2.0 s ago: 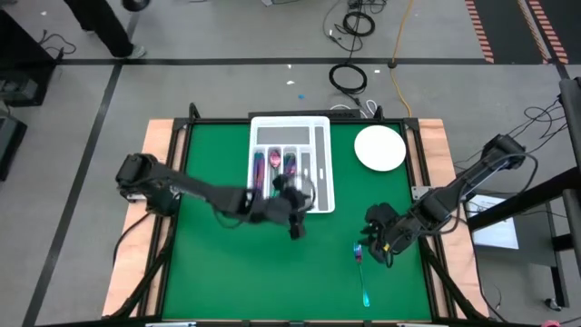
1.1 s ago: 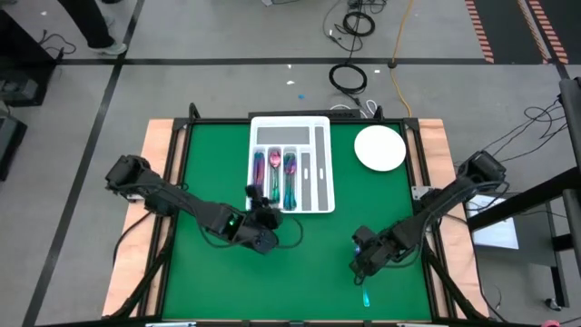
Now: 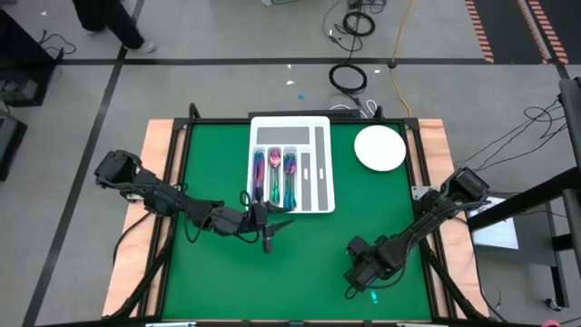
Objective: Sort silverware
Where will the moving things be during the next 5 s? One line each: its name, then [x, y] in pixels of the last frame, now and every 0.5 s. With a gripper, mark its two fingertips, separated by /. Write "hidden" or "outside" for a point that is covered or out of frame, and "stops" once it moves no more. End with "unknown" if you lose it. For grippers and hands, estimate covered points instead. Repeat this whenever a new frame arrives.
iridescent fork: [364, 274] [354, 258] [344, 242] [337, 227] [329, 220] [327, 218] [326, 217] [325, 207] [316, 189] [298, 182] [290, 179]
robot's left gripper: [293, 211]/[295, 221] [296, 197]/[299, 203] [315, 206]/[318, 211] [318, 209]/[322, 213] [317, 203]/[321, 207] [315, 194]/[319, 197] [315, 194]/[318, 196] [317, 191]/[317, 191] [311, 157]/[311, 157] [294, 151]/[294, 151] [296, 164]/[296, 164]
robot's right gripper: [360, 264]/[363, 261] [350, 247]/[350, 247] [337, 229]/[337, 229] [333, 214]/[333, 214] [322, 209]/[322, 209] [319, 208]/[319, 208] [316, 204]/[316, 204] [315, 207]/[317, 205] [338, 215]/[340, 211] [351, 205]/[353, 201] [353, 189]/[356, 185]

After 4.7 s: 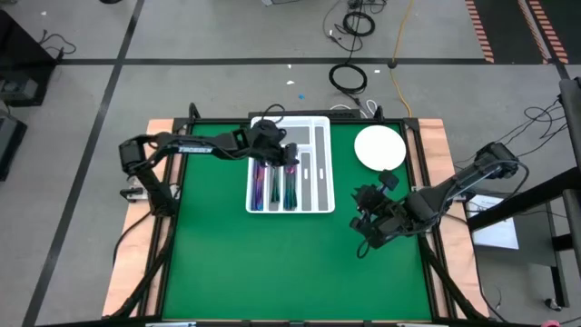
robot's left gripper: [298, 161]/[298, 161] [293, 159]/[293, 159] [294, 164]/[294, 163] [291, 161]/[295, 161] [290, 144]/[293, 145] [280, 154]/[283, 158] [266, 195]/[268, 201] [248, 193]/[248, 199] [231, 181]/[231, 186] [233, 180]/[233, 181] [233, 186]/[233, 186]
robot's right gripper: [352, 194]/[354, 190] [354, 189]/[356, 185] [354, 189]/[356, 185] [354, 189]/[356, 186] [354, 190]/[356, 186] [353, 199]/[355, 195] [347, 228]/[348, 223] [337, 198]/[337, 193] [355, 190]/[354, 186] [361, 197]/[360, 193] [364, 202]/[363, 198]

